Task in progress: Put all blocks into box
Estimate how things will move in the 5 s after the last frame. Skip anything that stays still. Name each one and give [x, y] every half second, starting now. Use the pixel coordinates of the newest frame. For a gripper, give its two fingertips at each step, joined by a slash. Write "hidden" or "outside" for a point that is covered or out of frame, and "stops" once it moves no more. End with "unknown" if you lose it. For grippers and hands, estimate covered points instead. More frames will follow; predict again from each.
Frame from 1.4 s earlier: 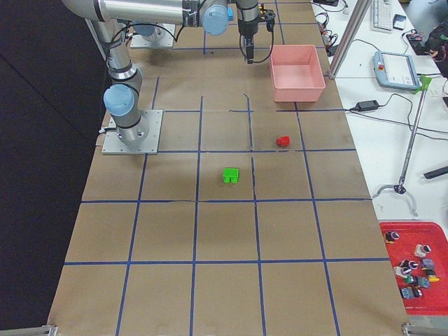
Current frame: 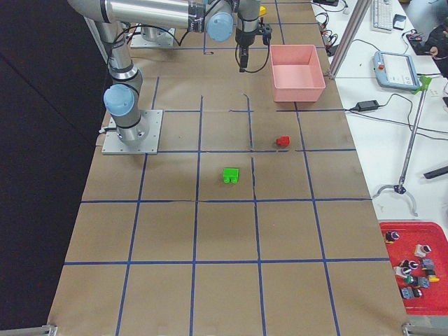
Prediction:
robot's left gripper: outside outside outside outside outside/[218, 1] [231, 5]/[218, 8] [232, 12]/[220, 14] [234, 14]/[221, 16] [234, 16]/[221, 18] [234, 17]/[222, 18] [233, 17]/[225, 19]
robot's right gripper: [242, 57]/[242, 71] [252, 75]/[255, 91] [245, 115]/[250, 133] [238, 142]/[241, 161] [235, 157]/[237, 176] [235, 163]/[236, 182] [233, 167]/[234, 185] [229, 167]/[231, 185] [227, 171]/[227, 187] [225, 174]/[226, 185] [229, 177]/[230, 180]

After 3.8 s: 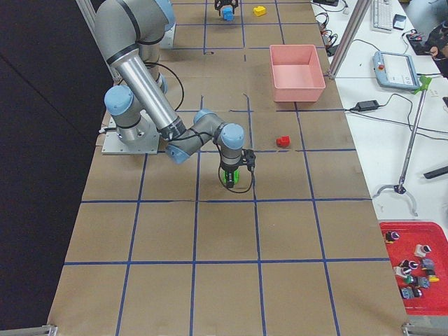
green block: [231, 175] [232, 174] [233, 174] [245, 158] [266, 131] [285, 105] [291, 78] [297, 52] [294, 62] [291, 72] [290, 77]
blue block: [227, 14] [228, 14] [228, 13] [230, 11] [234, 6] [237, 2] hidden hidden hidden hidden hidden
robot's left gripper: [234, 15]/[221, 17] [234, 17]/[222, 18] [233, 17]/[225, 19] [233, 17]/[225, 18] [237, 12]/[229, 13] [242, 4]/[234, 7] outside outside outside outside [289, 8]/[290, 13]
robot's right gripper: [228, 169]/[229, 187] [226, 174]/[226, 185] [228, 175]/[229, 183] [231, 176]/[231, 177] [250, 164]/[250, 165] [286, 105]/[286, 106] [295, 59]/[296, 60] [297, 53]/[300, 55] [291, 51]/[305, 59] [292, 67]/[305, 79] [289, 90]/[299, 103]

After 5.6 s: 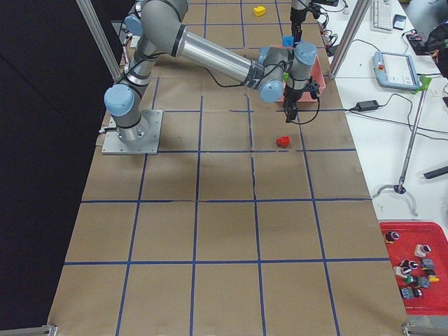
red block: [283, 141] [283, 141] [283, 141] [283, 141] [282, 141] [283, 136] [284, 132] hidden hidden hidden [303, 66]
blue block: [288, 42] [286, 52] [284, 63] [283, 67] stops
robot's left gripper: [294, 42]/[296, 47] [292, 53]/[293, 60] [295, 40]/[297, 50] [295, 8]/[300, 17] outside outside outside outside/[266, 1] [256, 4]/[266, 8] [254, 10]/[264, 14] [254, 11]/[263, 15]
robot's right gripper: [285, 108]/[288, 122] [285, 123]/[287, 138] [287, 129]/[289, 143] [283, 131]/[285, 146] [281, 135]/[283, 144] [282, 138]/[283, 143] [289, 120]/[290, 126] [301, 71]/[304, 77] [305, 55]/[308, 61] [302, 53]/[308, 65] [299, 52]/[306, 67]

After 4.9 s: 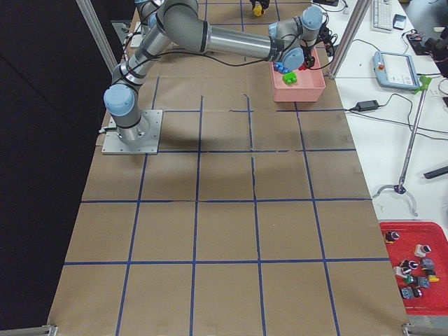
yellow block: [258, 10] hidden hidden hidden [286, 2] [289, 24] [293, 48] [301, 59] [309, 69] stops
robot's left gripper: [254, 11]/[263, 15] [256, 10]/[262, 14] [259, 3]/[265, 6] outside [281, 0]/[285, 5] [286, 26]/[290, 31] [289, 46]/[293, 52] [296, 44]/[302, 53] [291, 32]/[297, 40] [277, 10]/[280, 19] outside/[251, 2]
robot's right gripper: [299, 52]/[307, 66] [299, 52]/[307, 66] [297, 54]/[305, 69] [275, 56]/[282, 71] [246, 49]/[251, 64] [230, 51]/[232, 65] [225, 55]/[226, 68] [230, 56]/[230, 68] stops

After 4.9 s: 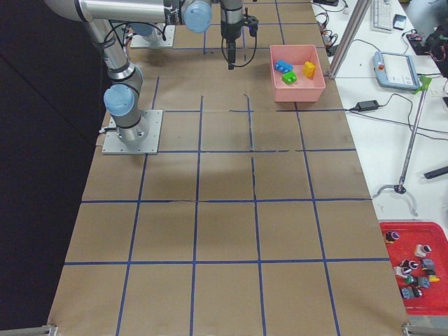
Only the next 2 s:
robot's left gripper: outside/[257, 5] outside outside stops

